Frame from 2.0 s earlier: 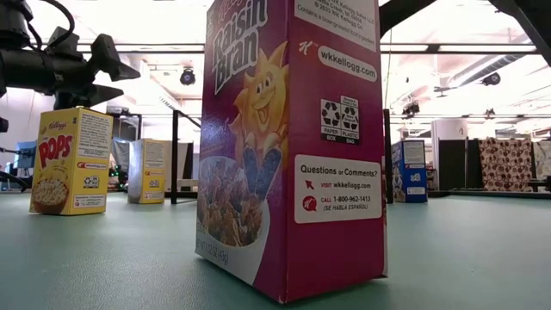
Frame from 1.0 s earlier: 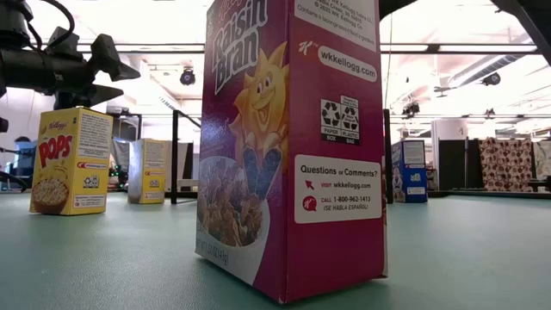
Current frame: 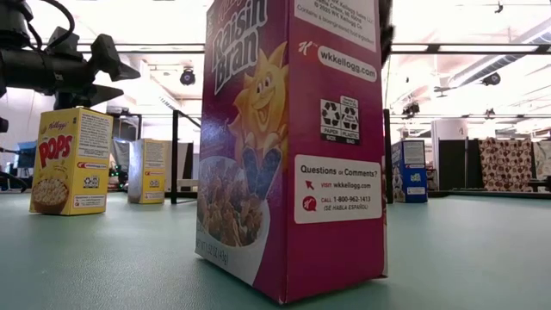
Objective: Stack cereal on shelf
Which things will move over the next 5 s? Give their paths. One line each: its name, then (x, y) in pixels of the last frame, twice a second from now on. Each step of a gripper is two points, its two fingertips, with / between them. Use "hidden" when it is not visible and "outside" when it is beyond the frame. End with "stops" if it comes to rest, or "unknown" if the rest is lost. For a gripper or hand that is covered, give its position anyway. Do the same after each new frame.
purple Raisin Bran cereal box: hidden hidden hidden hidden hidden hidden hidden (527, 135) (425, 141) hidden hidden
robot's right gripper: (359, 97)/(365, 99) (463, 68)/(446, 79) outside outside outside outside outside outside/(530, 91) (393, 117)/(382, 119) (353, 112)/(345, 114) (326, 124)/(322, 123)

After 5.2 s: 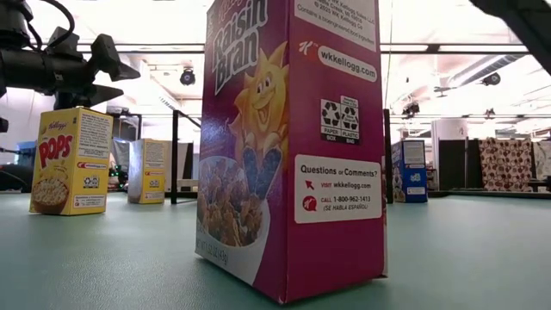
robot's right gripper: (321, 126)/(317, 126) (312, 136)/(308, 136) (303, 137)/(300, 136) (296, 137)/(294, 136) (297, 137)/(295, 136) (296, 137)/(294, 136) (294, 136)/(292, 134) (296, 125)/(294, 123) (299, 104)/(299, 104) (295, 88)/(303, 92) (313, 55)/(329, 61)

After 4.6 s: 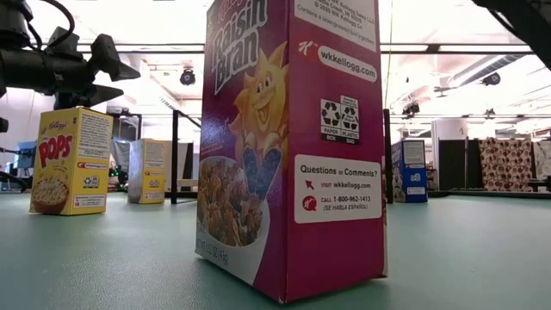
blue cereal box: hidden hidden hidden hidden hidden hidden hidden hidden hidden (541, 112) (386, 98)
robot's right gripper: (297, 86)/(308, 90) (324, 49)/(341, 57) (447, 36)/(455, 48) outside outside outside outside outside outside outside/(543, 91) (375, 79)/(364, 81)

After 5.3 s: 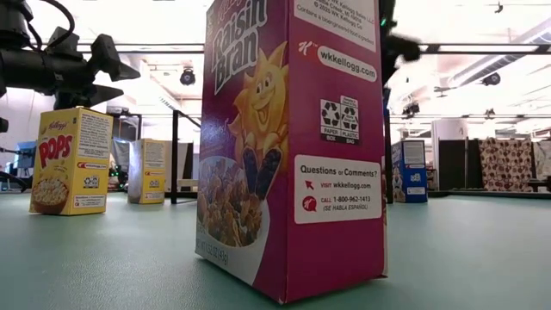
robot's right gripper: (365, 108)/(354, 108) (348, 130)/(344, 129) (346, 131)/(341, 128) (347, 131)/(342, 129) (352, 138)/(346, 136) (343, 135)/(337, 131) (347, 125)/(342, 122) (343, 100)/(345, 102) (326, 57)/(327, 63) (349, 54)/(352, 58) (373, 71)/(376, 72)

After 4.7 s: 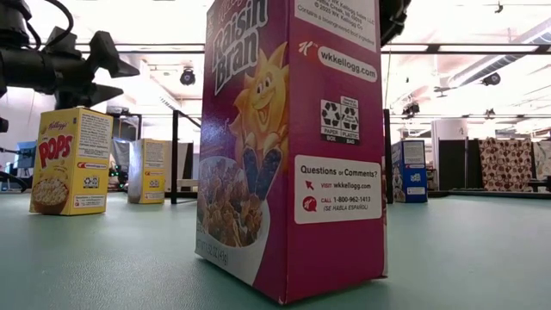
robot's left gripper: (124, 91)/(139, 73) (125, 93)/(138, 71) (126, 94)/(138, 73) (127, 90)/(139, 68) (140, 83)/(146, 58) (141, 100)/(155, 87) (118, 110)/(126, 102) (123, 120)/(142, 110) (121, 98)/(119, 79) (76, 108)/(52, 96) (92, 126)/(60, 125)
robot's right gripper: (359, 59)/(363, 62) (376, 80)/(378, 80) (375, 81)/(378, 82) (375, 81)/(377, 82) stops

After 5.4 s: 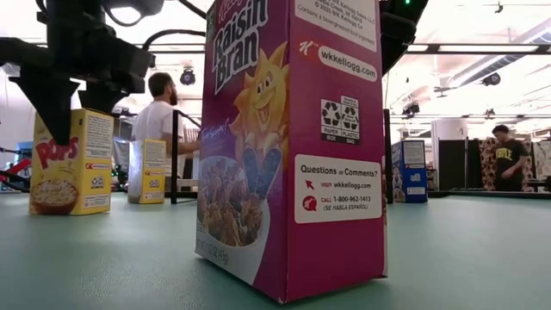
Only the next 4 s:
yellow Corn Pops cereal box: (71, 162) (117, 132) (164, 131) (210, 131) hidden hidden hidden hidden hidden
robot's left gripper: (92, 144)/(65, 145) (129, 119)/(117, 118) (203, 101)/(199, 102) (222, 105)/(221, 105) (228, 123)/(227, 123) (235, 135)/(234, 135) (238, 144)/(239, 143) (236, 146)/(237, 144) (234, 149)/(234, 148)

